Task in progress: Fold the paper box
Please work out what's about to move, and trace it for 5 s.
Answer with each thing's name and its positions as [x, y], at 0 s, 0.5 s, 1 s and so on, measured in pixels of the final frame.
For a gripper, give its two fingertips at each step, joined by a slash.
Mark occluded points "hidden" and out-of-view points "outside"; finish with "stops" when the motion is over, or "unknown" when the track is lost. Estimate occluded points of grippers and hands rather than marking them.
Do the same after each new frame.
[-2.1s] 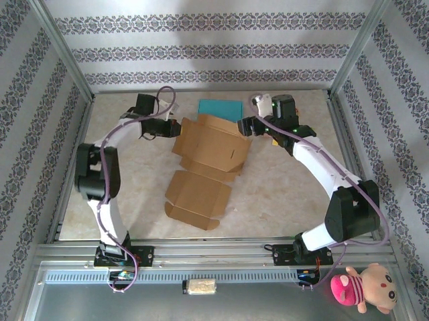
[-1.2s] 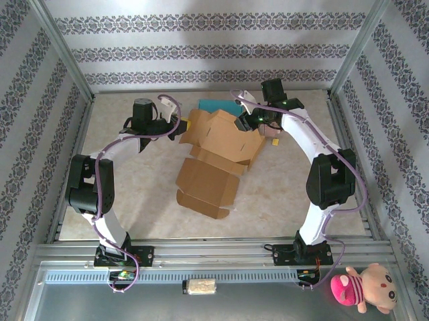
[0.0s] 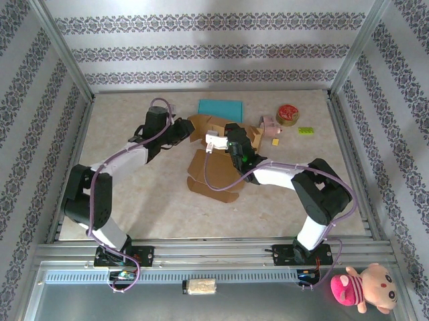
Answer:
brown cardboard box: [222, 157] [222, 158] [222, 159] [223, 159] [223, 159] [222, 160] [221, 160] [215, 165] [213, 166] stops
robot's left gripper: [193, 128]/[194, 127] [209, 126]/[209, 125] [208, 133]/[211, 131] [198, 144]/[205, 144] [211, 144]/[214, 144] [199, 137]/[206, 137] [185, 120]/[195, 125] [196, 128]/[196, 128] [198, 126]/[198, 126] [200, 127]/[200, 127] [202, 128]/[202, 128]
robot's right gripper: [230, 125]/[230, 125] [230, 126]/[230, 126] [231, 126]/[232, 126] [231, 127]/[231, 127] [231, 127]/[231, 127] [231, 128]/[231, 127] [233, 128]/[233, 128] [225, 135]/[226, 131] [213, 138]/[229, 126] [228, 134]/[237, 137] [227, 142]/[235, 144]

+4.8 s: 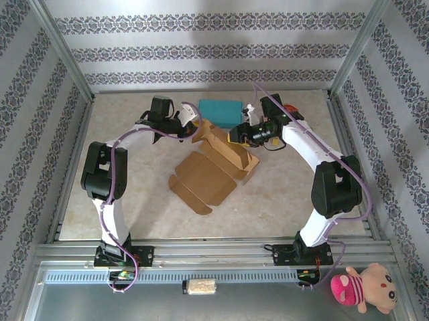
brown cardboard box: [213, 167] [210, 165] [215, 175] [220, 176] [224, 177] [230, 176] [232, 175] [233, 175] [231, 176] [227, 167] [231, 174]
robot's left gripper: [201, 127]/[201, 127] [204, 128]/[204, 128] [199, 141]/[199, 141] [200, 146]/[200, 146] [200, 144]/[200, 144] [201, 143]/[201, 143] [202, 143]/[202, 143] [203, 143]/[203, 143] [204, 144]/[204, 144] [206, 135]/[206, 135] [207, 141]/[207, 141]
robot's right gripper: [228, 141]/[236, 143] [227, 143]/[235, 144] [226, 142]/[235, 143] [222, 148]/[236, 146] [219, 141]/[235, 140] [223, 143]/[239, 139] [230, 138]/[245, 129] [233, 140]/[242, 134] [233, 141]/[238, 138] [234, 138]/[241, 130] [232, 135]/[239, 127]

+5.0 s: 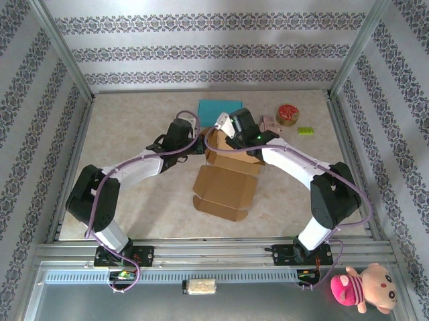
brown cardboard box: [231, 174] [238, 183] [237, 178] [230, 169] [231, 173] [235, 181] [239, 188] [239, 187] [238, 183] [237, 179] [235, 175]
robot's left gripper: [207, 141]/[207, 141] [209, 150]/[211, 149] [212, 148]/[217, 146] [186, 132]/[198, 132] [194, 129]/[200, 130] [207, 147]/[211, 149] [209, 153]/[214, 156] [205, 150]/[212, 154] [203, 150]/[212, 155] [202, 149]/[211, 155] [187, 139]/[199, 142]
robot's right gripper: [232, 135]/[239, 127] [239, 148]/[244, 140] [242, 142]/[245, 135] [240, 136]/[243, 130] [239, 136]/[241, 130] [239, 135]/[241, 129] [240, 141]/[242, 133] [245, 130]/[257, 115] [246, 142]/[254, 133] [250, 143]/[251, 140] [250, 129]/[250, 129]

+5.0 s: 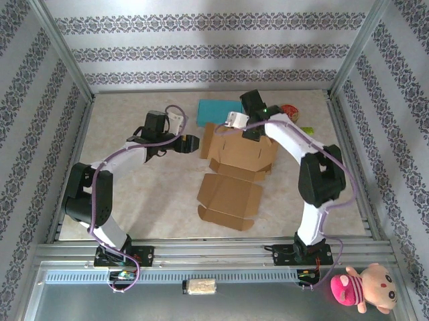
brown cardboard box: [235, 175] [239, 154] [233, 142] [234, 143] [235, 147] [236, 154] [236, 157] [237, 158] [231, 158] [229, 155] [229, 153]
robot's left gripper: [188, 140]/[199, 143] [176, 123]/[186, 123] [186, 124]/[193, 125] [198, 124]/[202, 126] [207, 130]/[211, 133] [211, 138]/[214, 141] [213, 137]/[217, 141] [219, 133]/[223, 138] [220, 130]/[222, 132] stops
robot's right gripper: [250, 129]/[250, 129] [239, 114]/[239, 113] [235, 106]/[235, 106] [235, 107]/[235, 107] [237, 112]/[237, 112] [241, 123]/[241, 123] [241, 124]/[241, 124] stops

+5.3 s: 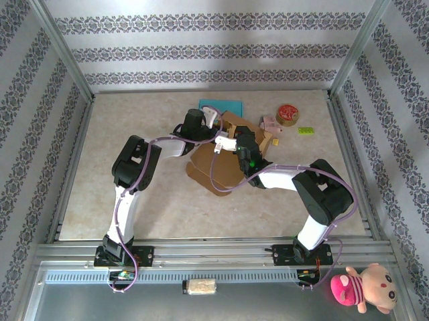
robot's left gripper: [219, 127]/[225, 130] [226, 127]/[226, 127] [225, 126]/[225, 126] [220, 128]/[225, 129] [218, 129]/[218, 129] [205, 129]/[215, 133] [211, 85]/[222, 84] [210, 113]/[223, 109] [213, 117]/[222, 114] [203, 122]/[213, 117] [203, 122]/[213, 117]
robot's right gripper: [239, 127]/[239, 127] [239, 127]/[239, 126] [238, 127]/[238, 127] [239, 128]/[239, 127] [232, 134]/[242, 116] [251, 102]/[268, 106] [248, 115]/[259, 126] [246, 118]/[258, 130] [243, 117]/[251, 125] [235, 115]/[245, 123] [240, 126]/[251, 134]

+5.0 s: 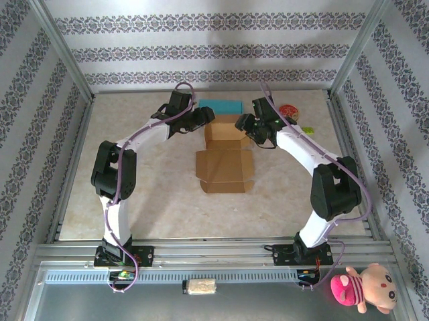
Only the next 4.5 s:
robot's left gripper: [203, 122]/[213, 117] [204, 122]/[213, 117] [204, 121]/[213, 116] [204, 121]/[213, 116] [204, 121]/[213, 116] [204, 121]/[213, 116] [204, 121]/[213, 116] [205, 121]/[214, 117] [198, 120]/[211, 114] [206, 129]/[211, 128]
robot's right gripper: [240, 125]/[251, 134] [254, 130]/[264, 140] [246, 135]/[255, 145] [245, 134]/[250, 140] [233, 136]/[239, 140] [239, 137]/[248, 141] [250, 131]/[262, 134] [254, 134]/[256, 135] stops

